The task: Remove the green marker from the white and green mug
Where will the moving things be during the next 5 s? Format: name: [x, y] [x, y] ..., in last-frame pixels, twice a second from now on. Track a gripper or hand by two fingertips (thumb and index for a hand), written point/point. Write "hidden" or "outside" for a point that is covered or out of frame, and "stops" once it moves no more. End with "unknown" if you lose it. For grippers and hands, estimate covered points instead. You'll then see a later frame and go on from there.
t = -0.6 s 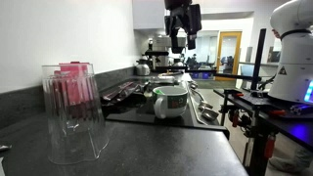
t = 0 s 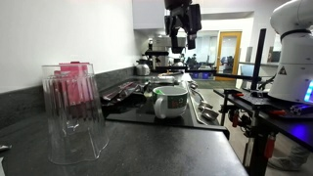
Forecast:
green marker: [167, 100] [167, 100] [167, 100] [167, 100] [167, 100] [167, 100] [167, 100] [166, 97] [162, 82] [157, 70] [162, 79]
human hand: outside outside [277, 34]/[275, 31] [277, 35]/[274, 32] [276, 37]/[272, 35] [275, 38]/[272, 36] [276, 38]/[272, 36] [275, 34]/[271, 32] [272, 29]/[268, 27] [266, 33]/[258, 34] [264, 45]/[256, 47]
gripper: [175, 48]/[191, 49] [174, 49]/[190, 50] [164, 65]/[180, 68] [171, 84]/[180, 86] [170, 93]/[175, 94] [166, 96]/[171, 98] [165, 98]/[169, 100] [164, 98]/[167, 100] [160, 82]/[162, 82] [155, 68]/[156, 68] [161, 82]/[162, 83]

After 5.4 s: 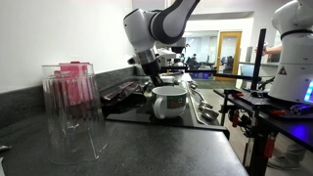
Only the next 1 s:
human hand: [264, 47]/[256, 50] [265, 44]/[258, 46] [268, 33]/[264, 32]
gripper: [161, 94]/[162, 95] [156, 92]/[160, 97] [143, 76]/[150, 83]

